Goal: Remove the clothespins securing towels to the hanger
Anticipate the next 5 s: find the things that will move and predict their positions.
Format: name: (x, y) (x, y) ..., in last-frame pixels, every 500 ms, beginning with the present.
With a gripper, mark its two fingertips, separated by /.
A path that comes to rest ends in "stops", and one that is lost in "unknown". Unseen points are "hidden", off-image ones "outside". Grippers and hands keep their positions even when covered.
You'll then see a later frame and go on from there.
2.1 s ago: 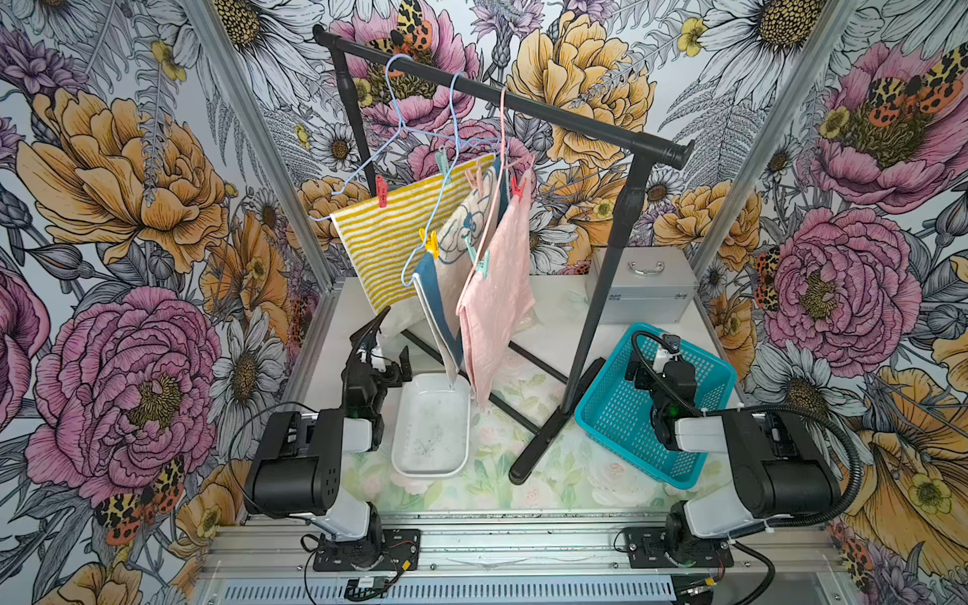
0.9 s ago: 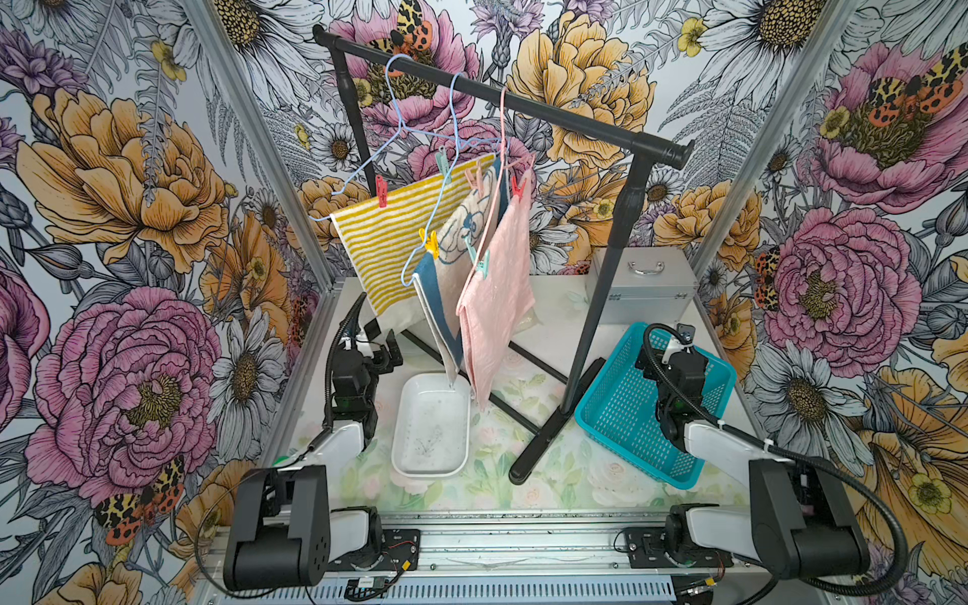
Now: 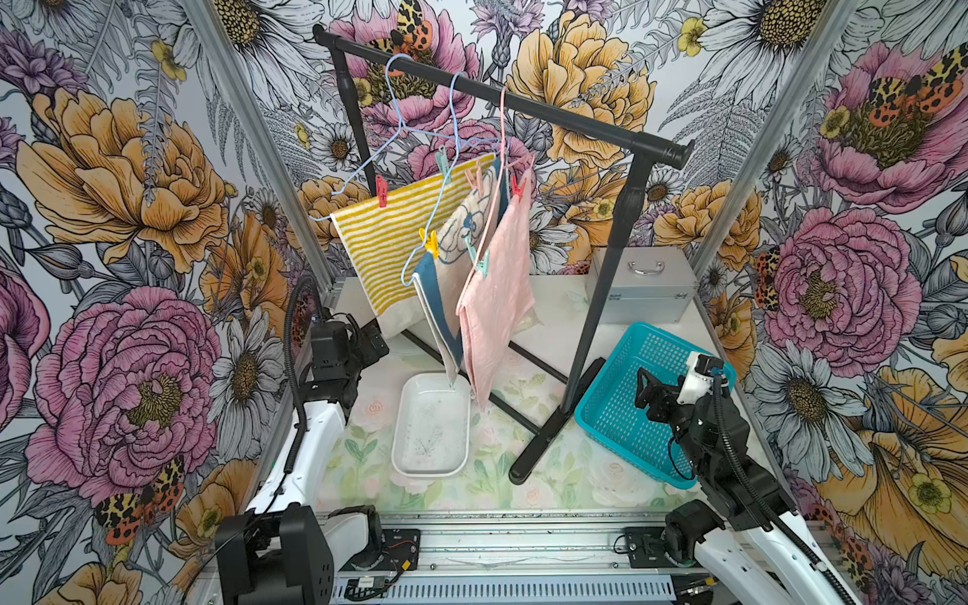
black clothes rack: (517, 254) (517, 254) (517, 254) (526, 245) (533, 237) (531, 233) (523, 226) (513, 220) (500, 213) (494, 204) (502, 206)
pink towel on pink hanger: (496, 280) (496, 280) (496, 280) (506, 273) (520, 266) (517, 263) (506, 257) (503, 248) (486, 249) (492, 235) (515, 233)
red clothespin: (517, 186) (517, 186) (517, 186) (528, 180) (540, 174) (535, 173) (522, 168) (513, 158) (497, 161) (502, 143) (518, 142)
robot's left gripper: (341, 351)/(376, 332) (347, 350)/(379, 329) (346, 348)/(377, 327) (341, 345)/(372, 323) (342, 348)/(372, 326) (339, 345)/(369, 322) (337, 342)/(368, 319) (337, 341)/(367, 319) (336, 339)/(366, 317) (335, 335)/(365, 313) (355, 337)/(387, 318)
robot's right gripper: (638, 371)/(675, 378) (586, 394)/(618, 383) (561, 385)/(593, 372) (575, 351)/(608, 346) (565, 333)/(598, 327) (560, 319)/(593, 312) (553, 308)/(584, 299) (547, 308)/(575, 297) (537, 301)/(564, 288) (545, 284)/(572, 274) (559, 274)/(587, 266)

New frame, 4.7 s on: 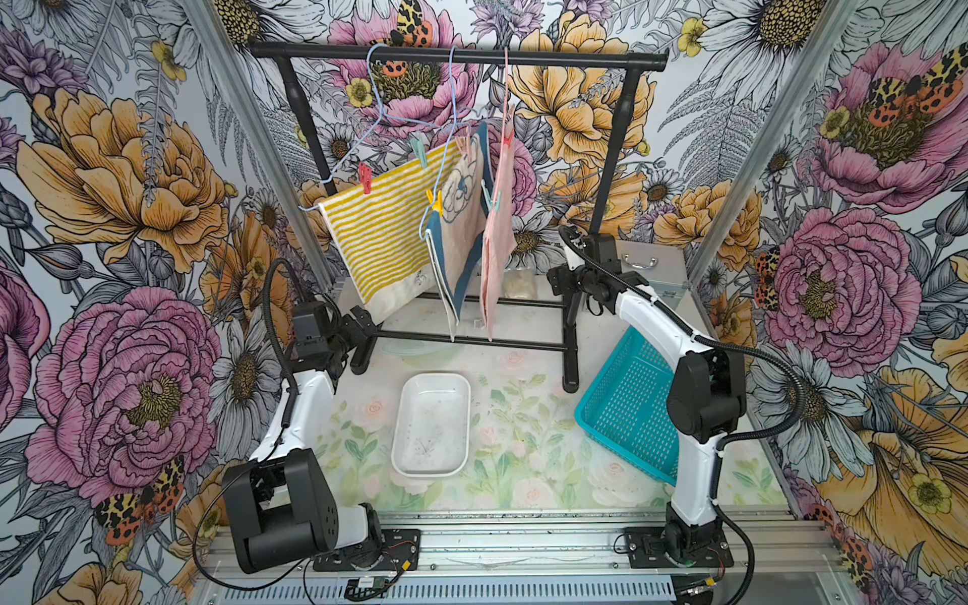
black clothes rack: (493, 200) (508, 210) stops
teal plastic basket: (655, 405) (655, 405) (655, 405) (655, 405) (655, 405) (655, 405) (655, 405) (655, 405) (655, 405) (640, 425) (627, 440)
pink towel on pink hanger: (499, 227) (526, 237) (518, 248) (517, 256) (528, 261) (524, 249) (529, 239) (536, 253) (531, 245) stops
red clothespin: (508, 133) (525, 148) (521, 156) (520, 162) (523, 167) (517, 157) (516, 149) (515, 162) (507, 155) stops
robot's left gripper: (338, 336)/(369, 314) (362, 349)/(395, 330) (372, 375)/(406, 357) (372, 360)/(406, 342) (370, 354)/(404, 335) (410, 369)/(445, 356) (451, 411)/(484, 399) (452, 415)/(485, 401) (438, 396)/(468, 379) (426, 380)/(456, 362) (411, 371)/(440, 351)
robot's right gripper: (550, 274)/(578, 265) (561, 298)/(593, 290) (561, 307)/(595, 298) (568, 288)/(602, 277) (584, 284)/(623, 276) (585, 317)/(623, 312) (584, 343)/(621, 342) (582, 383)/(618, 381) (565, 429)/(599, 420) (533, 423)/(566, 415) (501, 387)/(530, 379)

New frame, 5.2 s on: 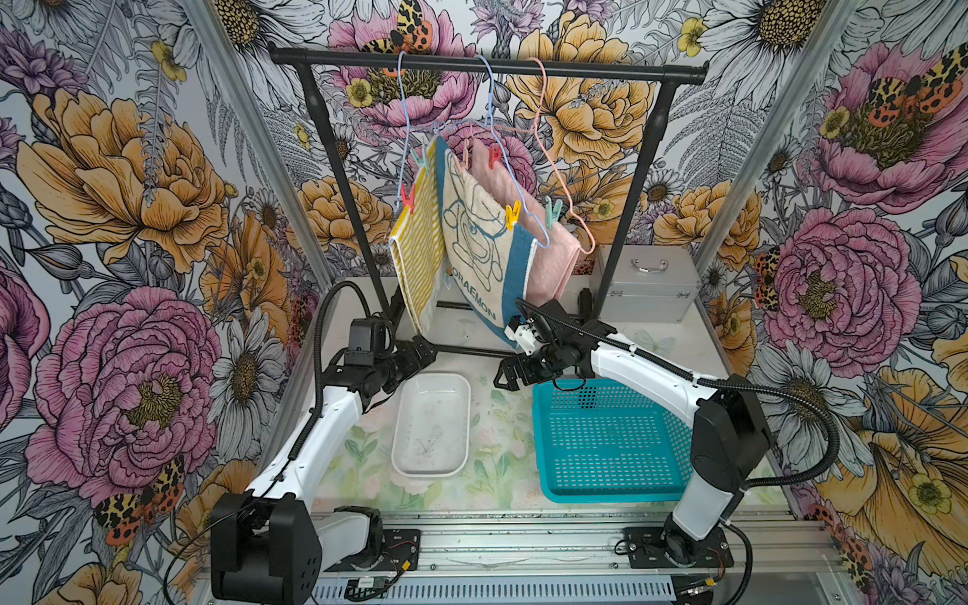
teal plastic basket: (625, 440) (625, 440) (613, 439) (584, 437) (531, 419) (526, 419) (526, 419) (526, 419) (514, 406) (508, 399) (508, 399)
white plastic tray: (431, 425) (431, 425) (431, 425) (431, 425) (414, 423) (411, 423) (411, 423) (411, 423) (399, 419) stops
red clothespin: (495, 156) (502, 157) (511, 160) (510, 147) (516, 154) (511, 151) (509, 153) (506, 154) (502, 157) stops
robot's left gripper: (407, 371)/(436, 349) (406, 361)/(435, 340) (408, 358)/(437, 338) (386, 345)/(415, 322) (375, 337)/(404, 314) (374, 335)/(403, 313) (386, 336)/(416, 316) (388, 337)/(418, 317) (379, 336)/(409, 315) (384, 335)/(414, 315) (402, 337)/(434, 320)
robot's right gripper: (495, 384)/(525, 375) (516, 377)/(548, 366) (528, 418)/(559, 408) (486, 388)/(514, 379) (450, 361)/(476, 352) (457, 362)/(484, 348) (511, 410)/(540, 396) (471, 375)/(499, 364) (433, 363)/(458, 352) (448, 369)/(475, 356) (504, 371)/(536, 365)

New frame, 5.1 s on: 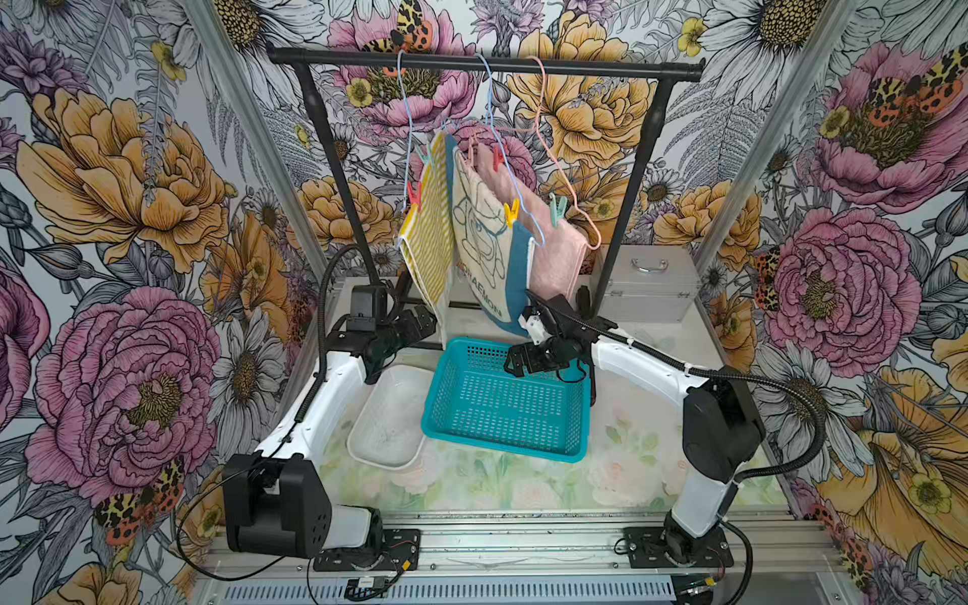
pink towel on pink hanger: (537, 234) (538, 233) (534, 244) (531, 239) (530, 237) (530, 236) (528, 233) (520, 222) (532, 198) (571, 238) (569, 299)
red clothespin: (498, 157) (500, 154) (507, 155) (506, 152) (505, 150) (503, 148) (501, 146) (491, 139) (505, 109) (540, 138) (516, 210)
robot's left gripper: (404, 336)/(435, 319) (392, 326)/(423, 308) (376, 324)/(409, 304) (387, 327)/(423, 309) stops
robot's right gripper: (507, 367)/(538, 361) (516, 350)/(549, 342) (516, 297)/(545, 270) (564, 198)/(603, 183) (562, 194)/(588, 188) (555, 200)/(577, 196) (556, 203)/(557, 203) (557, 196)/(558, 195) (579, 176)/(581, 176) (634, 225)/(636, 225) (622, 281)/(623, 280)

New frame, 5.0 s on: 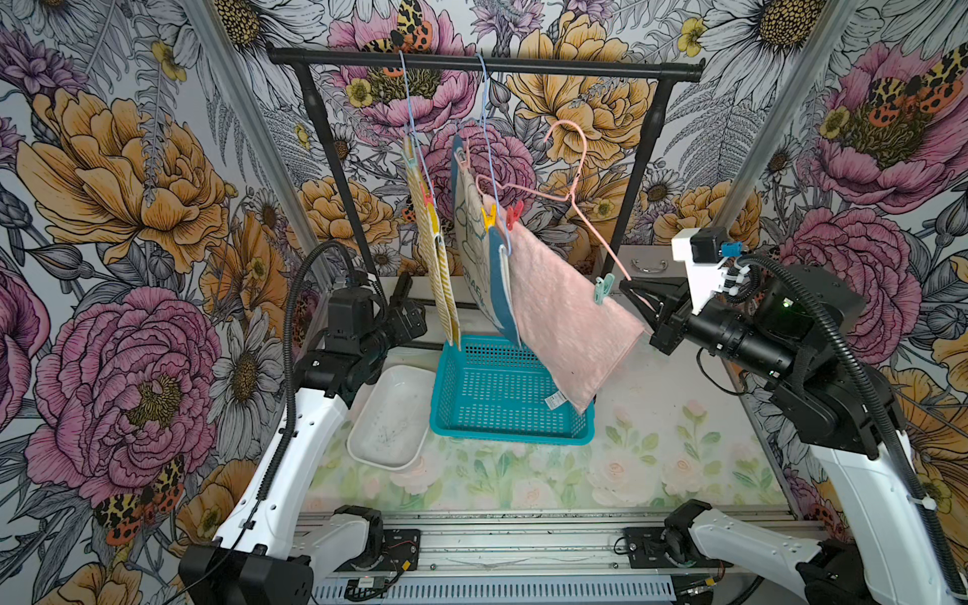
pink towel on pink hanger: (569, 302) (529, 327) (519, 346) (510, 357) (517, 368) (519, 373) (518, 371) (515, 369) (508, 359) (504, 359) (505, 381)
red clothespin: (514, 215) (481, 246) (466, 279) (454, 296) (457, 316) (457, 324) (456, 319) (449, 318) (438, 309) (433, 316) (446, 357)
robot's left gripper: (385, 323)/(422, 309) (359, 327)/(396, 308) (362, 331)/(399, 313) (368, 325)/(404, 311) (449, 296)/(486, 302) (465, 274)/(499, 278) (481, 253)/(494, 254) (489, 247)/(491, 247) (472, 230)/(475, 230) (470, 223)/(472, 223) (499, 272)/(501, 272)
robot's right gripper: (620, 284)/(621, 283) (588, 299)/(588, 299) (572, 317)/(573, 316) (553, 312)/(554, 311) (549, 323)/(549, 322) (548, 328)/(549, 327) (548, 328)/(548, 327) (546, 324)/(552, 314) (572, 301)/(592, 283) (584, 290)/(606, 276) (580, 323)/(597, 308)

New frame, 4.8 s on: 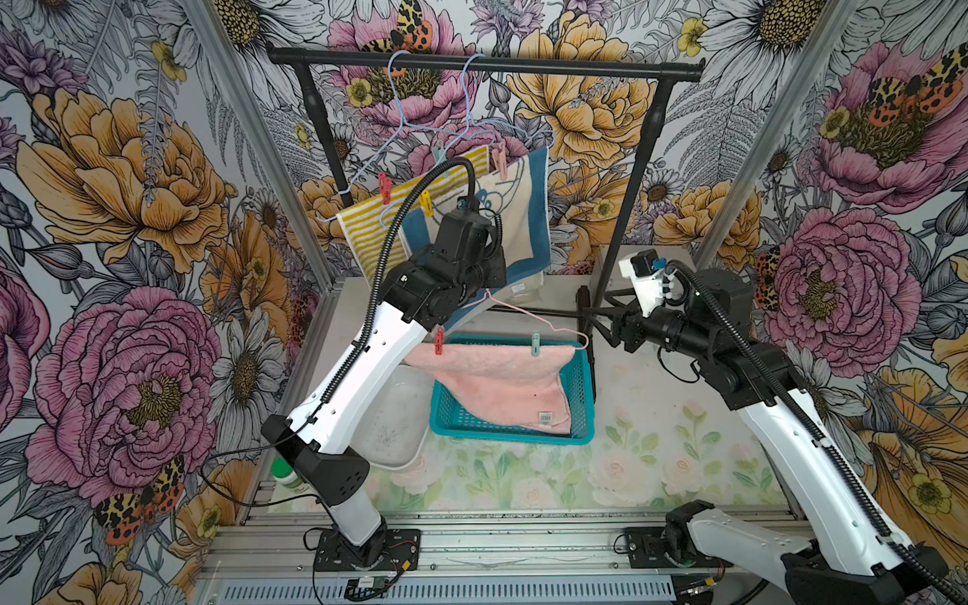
pink towel on pink hanger: (504, 375) (507, 389) (505, 391) stops
red clothespin: (439, 342) (457, 380) (458, 387) (459, 395) (460, 399) stops
robot's left gripper: (491, 258)/(493, 258) (508, 300)/(510, 300) (511, 326)/(520, 324) (493, 313)/(528, 306) (446, 309)/(480, 298) (410, 348)/(444, 329) (396, 358)/(430, 336) stops
robot's right gripper: (584, 311)/(603, 297) (576, 339)/(591, 325) (572, 349)/(586, 335) (567, 357)/(580, 344) (519, 388)/(528, 373) (481, 393)/(490, 383) (464, 378)/(477, 372) (460, 383)/(475, 378) (455, 389)/(470, 385) (452, 387)/(466, 383) (447, 399)/(461, 394)

